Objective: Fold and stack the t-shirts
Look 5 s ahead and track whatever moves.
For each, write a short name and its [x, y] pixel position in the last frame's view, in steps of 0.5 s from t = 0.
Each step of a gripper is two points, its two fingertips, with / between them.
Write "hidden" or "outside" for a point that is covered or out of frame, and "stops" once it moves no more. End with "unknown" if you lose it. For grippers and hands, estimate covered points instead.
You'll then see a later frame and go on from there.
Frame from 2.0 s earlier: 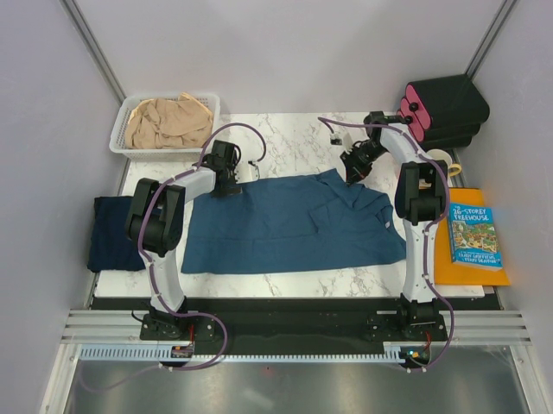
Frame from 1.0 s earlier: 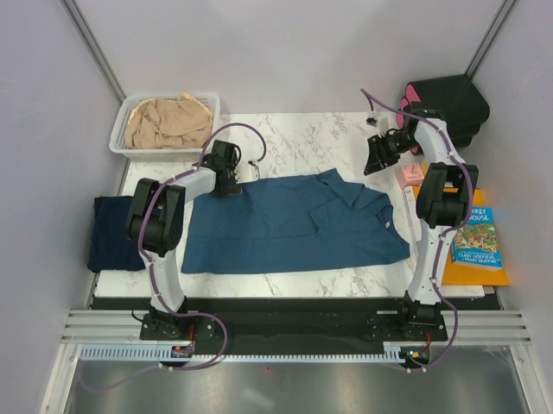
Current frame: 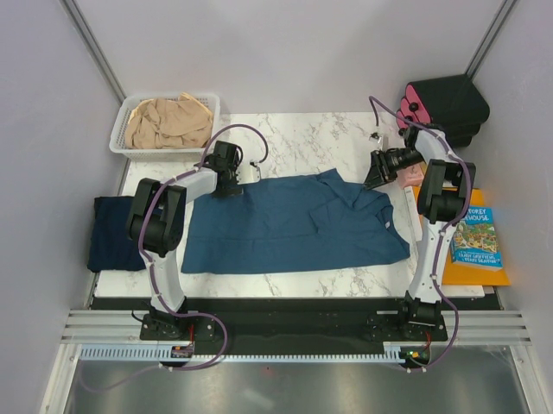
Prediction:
robot's right gripper: [363, 188]/[366, 188] [360, 183]/[363, 183] [355, 184]/[355, 184] [355, 167]/[355, 167] [353, 186]/[353, 186] [341, 210]/[341, 210] [334, 223]/[334, 218] [336, 231]/[336, 223] [346, 236]/[347, 227] [355, 217]/[358, 212] [350, 212]/[352, 209]

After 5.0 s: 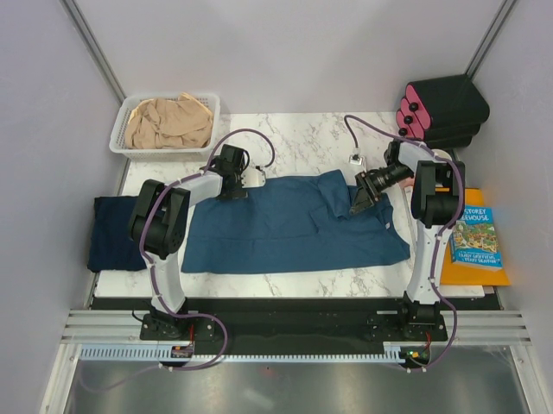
robot's left gripper: [219, 165]/[222, 190] [219, 165]/[222, 190] [219, 165]/[222, 190] [218, 163]/[220, 188] [201, 154]/[203, 179] [207, 161]/[206, 185] [204, 166]/[202, 186] [201, 175]/[201, 175] [201, 177]/[201, 177] [198, 167]/[198, 167] [193, 181]/[193, 181]
robot's right gripper: [350, 212]/[352, 209] [346, 211]/[347, 210] [343, 211]/[343, 211] [353, 187]/[353, 187] [358, 189]/[358, 189] [358, 189]/[358, 189] [356, 189]/[356, 189] [357, 187]/[357, 187] [360, 185]/[360, 185] [374, 164]/[374, 164] [367, 185]/[367, 185]

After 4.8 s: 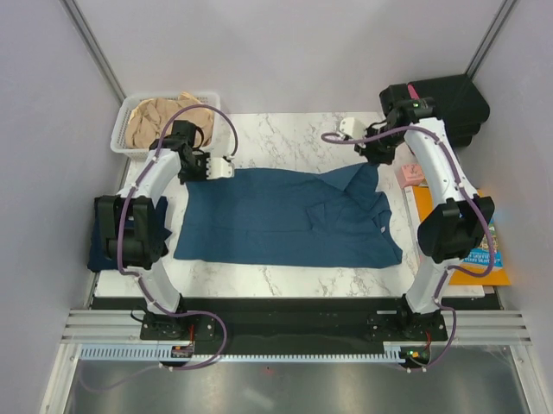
blue t-shirt: [288, 217] [288, 227] [289, 230] stops
robot's left gripper: [194, 178]/[194, 178] [192, 185]/[192, 185] [188, 195]/[188, 195] [186, 202]/[186, 202] [185, 211]/[185, 211] [185, 208]/[185, 208] [186, 227]/[186, 227] [188, 220]/[181, 241] [192, 195]/[189, 217] [198, 205]/[195, 228] [200, 203]/[198, 225]
robot's right gripper: [370, 163]/[370, 163] [367, 208]/[367, 208] [375, 210]/[375, 210] [363, 234]/[363, 234] [367, 237]/[367, 237] [368, 236]/[368, 236] [365, 245]/[365, 245] [376, 259]/[362, 241] [341, 254]/[335, 240] [324, 247]/[324, 239] [349, 210]/[352, 203]

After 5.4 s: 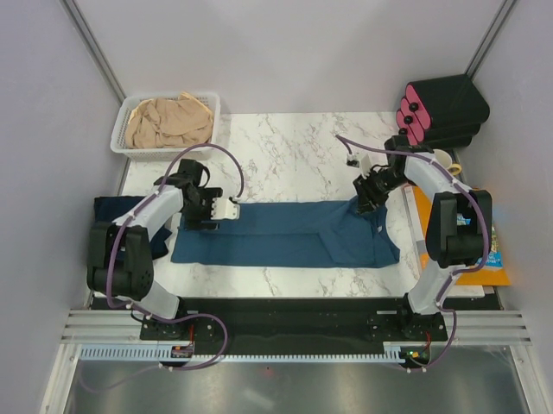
robot's left gripper: [203, 205]/[201, 227] [207, 205]/[205, 226] [208, 199]/[207, 220] [210, 200]/[209, 220] [212, 200]/[211, 220] [210, 191]/[209, 210] stops
robot's right gripper: [357, 213]/[360, 208] [370, 215]/[373, 213] [369, 207]/[373, 205] [370, 207]/[373, 204] [370, 207]/[373, 204] [371, 201]/[371, 201] [375, 200]/[375, 200] [382, 205]/[383, 204] [385, 207]/[388, 202] [356, 240]/[355, 231] [338, 250]/[338, 240]

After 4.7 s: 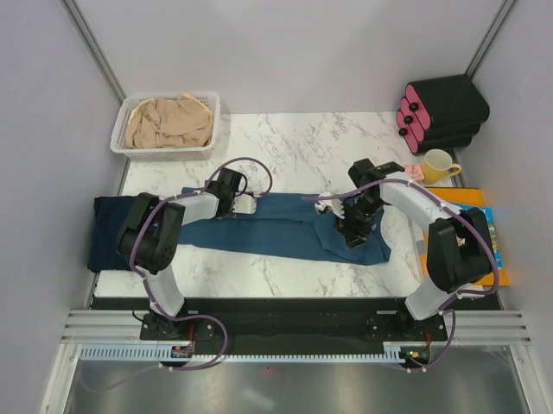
robot's right gripper: [347, 248]/[346, 239] [327, 254]/[327, 244] [327, 251]/[329, 240] [328, 246]/[328, 246] [319, 248]/[319, 248] [316, 249]/[316, 249] [310, 233]/[310, 233] [315, 258]/[314, 249] [327, 266]/[324, 253] [339, 269]/[337, 257] [337, 261]/[337, 261]

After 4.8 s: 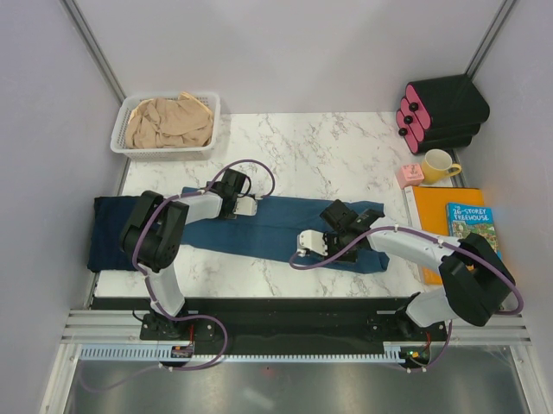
blue t-shirt: [285, 229] [285, 229] [285, 230] [285, 230] [286, 228] [289, 220] [293, 205] [296, 191] stops
robot's left gripper: [209, 190]/[208, 208] [209, 190]/[208, 208] [209, 191]/[208, 208] [209, 190]/[208, 208] [209, 191]/[208, 208] [210, 188]/[209, 208] [217, 177]/[221, 204] [215, 186]/[219, 213] [214, 181]/[221, 208] [158, 156]/[184, 172] [151, 161]/[179, 174]
robot's right gripper: [339, 260]/[339, 260] [326, 256]/[326, 256] [334, 274]/[332, 269] [334, 251]/[334, 251] [357, 229]/[357, 229] [360, 214]/[360, 214] [362, 176]/[362, 176] [359, 146]/[363, 137] [316, 156]/[316, 156] [292, 188]/[292, 188] [279, 200]/[279, 200]

